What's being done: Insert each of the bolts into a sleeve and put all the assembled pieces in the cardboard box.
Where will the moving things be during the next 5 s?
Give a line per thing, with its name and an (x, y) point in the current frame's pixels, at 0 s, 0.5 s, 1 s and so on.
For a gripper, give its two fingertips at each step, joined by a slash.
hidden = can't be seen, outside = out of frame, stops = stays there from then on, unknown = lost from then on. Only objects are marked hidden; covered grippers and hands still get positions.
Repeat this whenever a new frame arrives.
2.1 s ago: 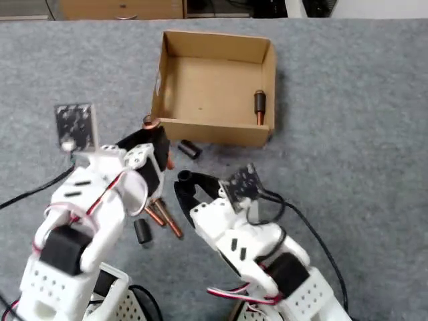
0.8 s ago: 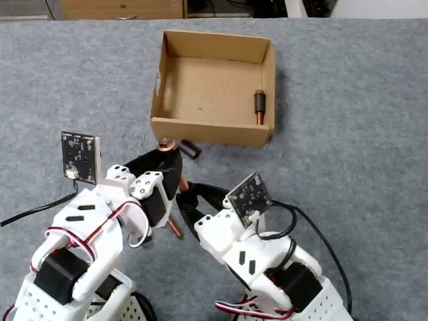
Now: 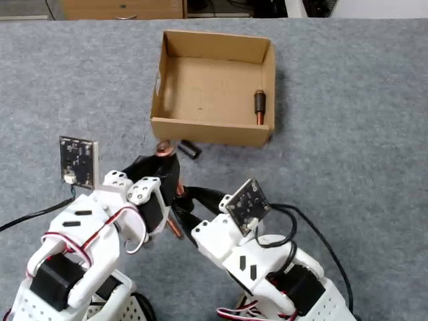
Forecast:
cardboard box: (213, 89) (213, 89) (213, 89) (213, 89) (213, 89) (213, 89) (213, 89) (213, 89) (213, 89) (219, 88) (225, 89)
copper bolt: (172, 167) (175, 179) (180, 187) (196, 188) (249, 146) (259, 126) (256, 114) (253, 102) (247, 110) hidden (258, 111)
black sleeve: (184, 199) (187, 199) (185, 195) (198, 192) (249, 151) hidden hidden hidden hidden hidden (258, 110)
left gripper: (159, 156)/(175, 155) (161, 166)/(189, 165) (169, 174)/(217, 187) (156, 152)/(207, 163) (132, 140)/(154, 141) (129, 163)/(143, 165) (131, 195)/(143, 198) (132, 226)/(144, 231) stops
right gripper: (173, 202)/(188, 188) (177, 203)/(191, 187) (179, 202)/(192, 188) (189, 191)/(205, 181) (239, 144)/(258, 141) (250, 121)/(269, 120) (249, 106)/(266, 106) (249, 91)/(263, 91) (242, 106)/(257, 106) (241, 109)/(263, 109) (252, 99)/(275, 99)

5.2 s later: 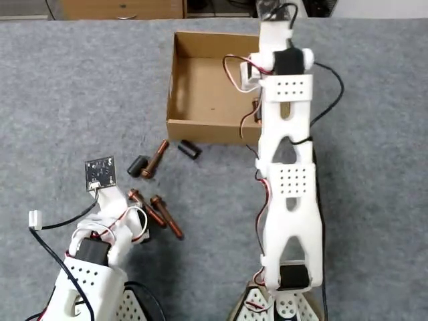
black sleeve: (189, 149) (189, 149) (189, 149) hidden hidden hidden hidden (190, 151) hidden hidden (247, 138)
left gripper: (132, 226)/(144, 231) (132, 226)/(144, 231) (128, 225)/(139, 229) (113, 222)/(124, 224) (107, 221)/(118, 222) (107, 221)/(118, 222) (107, 221)/(118, 221) (107, 221)/(118, 221) (107, 221)/(118, 221) (107, 219)/(118, 219) (108, 213)/(119, 212)
right gripper: (258, 94)/(281, 94) (267, 72)/(290, 72) (189, 119)/(207, 110) (175, 140)/(196, 129) (173, 151)/(194, 138) (178, 154)/(198, 140) (183, 158)/(199, 143) (186, 158)/(198, 145) (186, 139)/(198, 130) (204, 126)/(219, 118) (238, 150)/(257, 142)

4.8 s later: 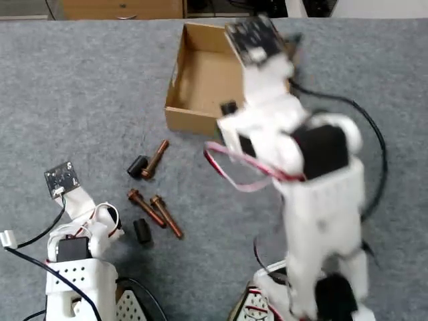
black sleeve: (230, 113) (266, 167) (268, 178) (268, 177) (269, 154) (271, 129) (271, 118) stops
left gripper: (107, 217)/(118, 217) (114, 203)/(124, 201) (132, 177)/(143, 175) (135, 153)/(146, 150) (135, 148)/(148, 145) (135, 145)/(150, 143) (137, 144)/(154, 143) (136, 148)/(152, 146) (136, 150)/(151, 150) (135, 152)/(150, 153) (138, 154)/(152, 155)
right gripper: (223, 124)/(239, 116) (253, 177)/(276, 171) (255, 186)/(278, 183) (254, 186)/(278, 182) (257, 161)/(279, 158) (260, 134)/(281, 131) (258, 124)/(280, 121) stops

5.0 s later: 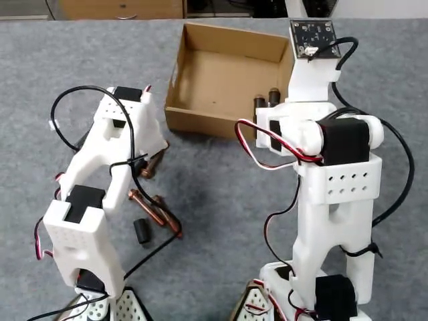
black sleeve: (272, 115) (277, 114) (285, 113) (285, 113) (285, 113) (285, 113) (285, 113) (284, 112) (283, 105) stops
right gripper: (258, 120)/(282, 118) (264, 120)/(286, 118) (273, 118)/(294, 116) (273, 118)/(294, 116) (273, 118)/(294, 116) (273, 118)/(294, 116) (273, 118)/(294, 116) (272, 117)/(293, 115) (271, 111)/(293, 109) stops

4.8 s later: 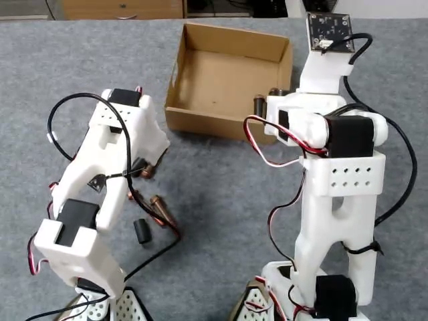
black sleeve: (283, 102) (283, 106) (282, 108) (286, 107) (282, 110) (282, 110) (288, 111) (287, 114) stops
copper bolt: (155, 159) (155, 159) (155, 159) hidden (154, 159) (151, 162) (126, 154) (116, 149) (115, 149) (112, 150) (109, 151)
left gripper: (134, 147)/(155, 156) (135, 149)/(158, 158) (147, 152)/(171, 162) (144, 158)/(167, 170) (144, 156)/(161, 167) (145, 158)/(158, 165) (120, 151)/(132, 156) (111, 148)/(122, 152) (110, 148)/(121, 152) (107, 150)/(118, 154) (104, 151)/(115, 155)
right gripper: (270, 108)/(292, 105) (269, 111)/(292, 109) (270, 113)/(292, 111) (274, 114)/(295, 111) (271, 116)/(292, 114) (271, 116)/(292, 114) (276, 117)/(297, 115) (275, 120)/(296, 118) stops

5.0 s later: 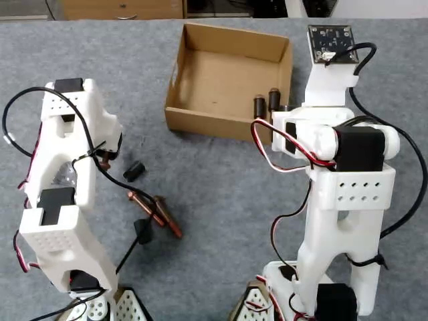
black sleeve: (287, 116) (287, 116) (287, 116) (287, 116) (287, 116) (287, 116) (287, 115) (288, 110) (288, 105) (251, 118) (229, 143)
copper bolt: (109, 151) (110, 162) (109, 176) (99, 182) (95, 179) (94, 170) (89, 145) (78, 106) (66, 68) (87, 75) (162, 94)
left gripper: (104, 151)/(115, 155) (105, 163)/(117, 165) (101, 175)/(109, 182) (88, 178)/(90, 189) (85, 173)/(91, 179) (87, 164)/(99, 163) (82, 138)/(95, 136) (70, 100)/(83, 96) (59, 62)/(72, 56) (75, 68)/(90, 62) (154, 82)/(169, 79)
right gripper: (275, 122)/(296, 120) (275, 122)/(296, 120) (275, 122)/(296, 120) (275, 122)/(296, 120) (275, 122)/(296, 120) (275, 122)/(296, 120) (275, 121)/(297, 118) (274, 118)/(297, 115) (274, 115)/(298, 112) (239, 128)/(261, 121) (219, 150)/(238, 142)

